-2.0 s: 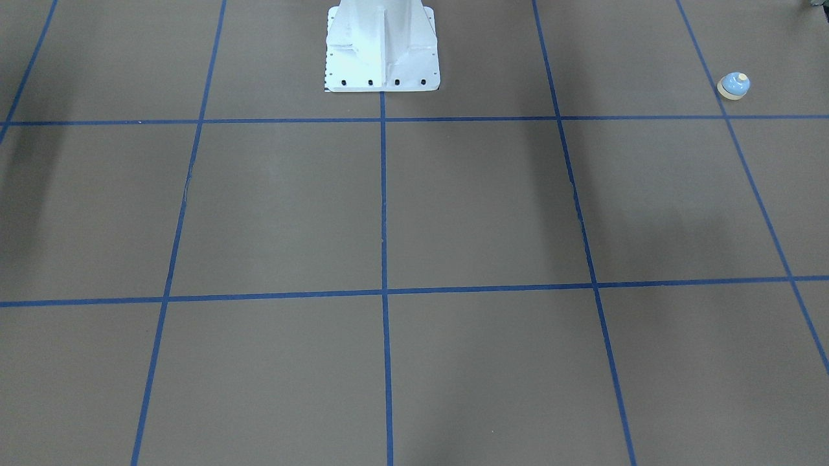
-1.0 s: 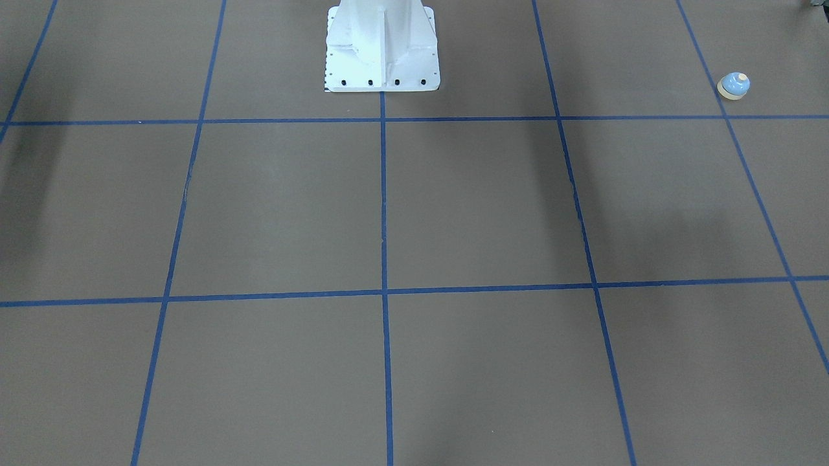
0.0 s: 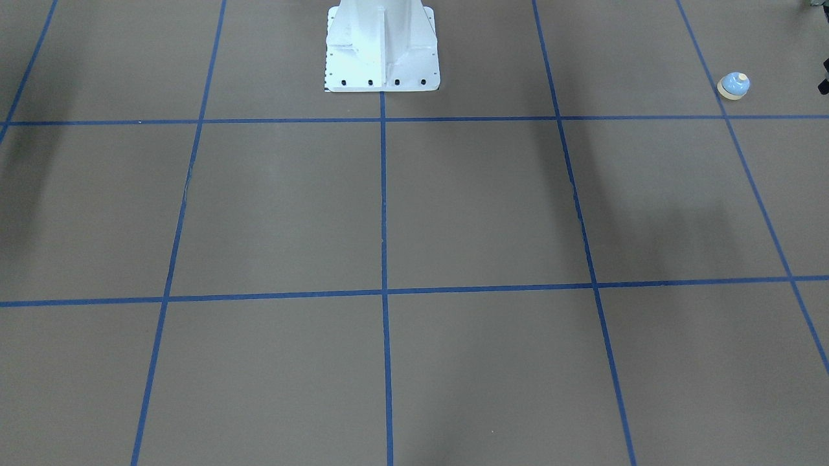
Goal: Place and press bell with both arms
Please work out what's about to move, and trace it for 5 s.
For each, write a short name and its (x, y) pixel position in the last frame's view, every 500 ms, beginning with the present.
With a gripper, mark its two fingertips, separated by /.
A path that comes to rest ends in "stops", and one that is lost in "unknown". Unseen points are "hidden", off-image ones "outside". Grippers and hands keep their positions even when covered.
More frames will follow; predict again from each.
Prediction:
robot's left gripper: outside/(822, 92) outside/(814, 92) (816, 105)/(775, 101) (780, 97)/(742, 90) (762, 89)/(725, 82) (757, 90)/(721, 84) (751, 94)/(716, 87) stops

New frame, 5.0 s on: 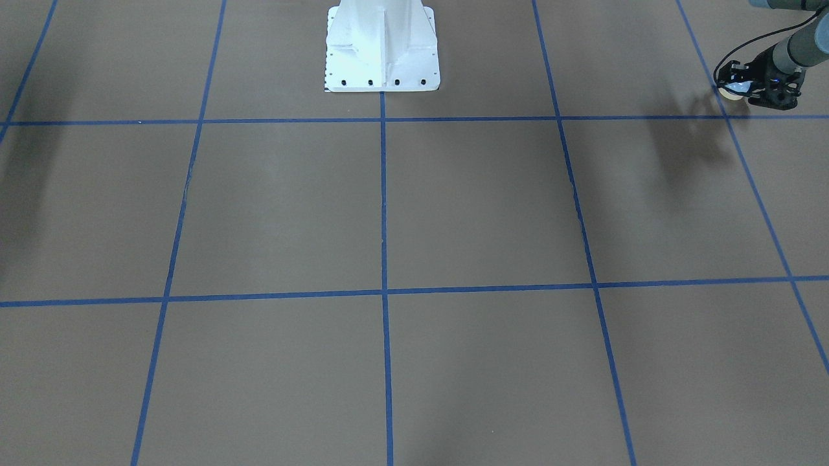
small blue bell: (733, 85) (716, 83) (686, 91) (629, 121) (576, 149) hidden hidden hidden (381, 215) stops
robot's left gripper: (747, 89)/(720, 84) (728, 85)/(705, 78) (703, 94)/(680, 87) (662, 129)/(635, 123) (576, 151)/(544, 147) (448, 183)/(415, 184) (400, 210)/(369, 212) (397, 209)/(367, 211) (398, 208)/(366, 210) (410, 215)/(364, 218) (502, 201)/(454, 202)
robot's right gripper: outside outside outside outside outside outside outside outside outside outside (176, 245)/(124, 257)

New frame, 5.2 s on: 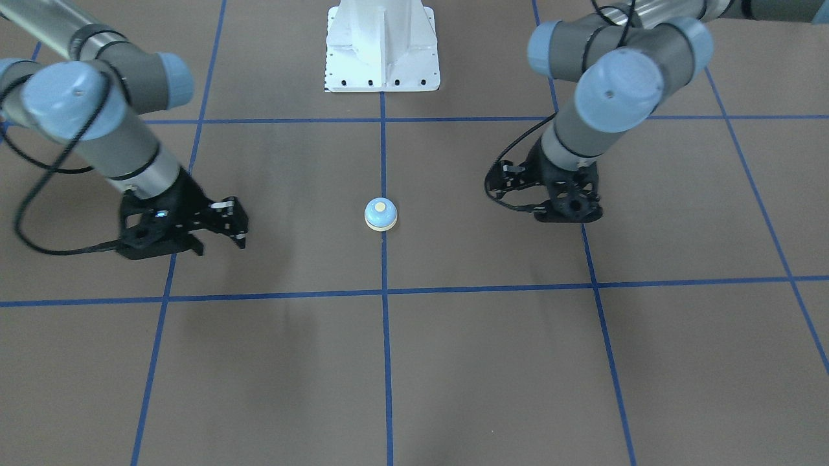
robot's left gripper: (547, 194)/(499, 192) (654, 180)/(605, 174) (681, 175)/(632, 168) (683, 173)/(634, 165) (683, 172)/(634, 165) (683, 172)/(634, 165) (683, 172)/(633, 164) (682, 171)/(633, 163) (702, 169)/(651, 161) (773, 161)/(721, 151) outside/(816, 148)
robot's right gripper: (246, 240)/(201, 248) (343, 215)/(341, 215) (372, 209)/(372, 209) (374, 208)/(374, 208) (377, 203)/(377, 203) (378, 203)/(378, 203) (383, 208)/(383, 208) (372, 210)/(372, 210) (242, 216)/(242, 216) (117, 214)/(86, 218) outside

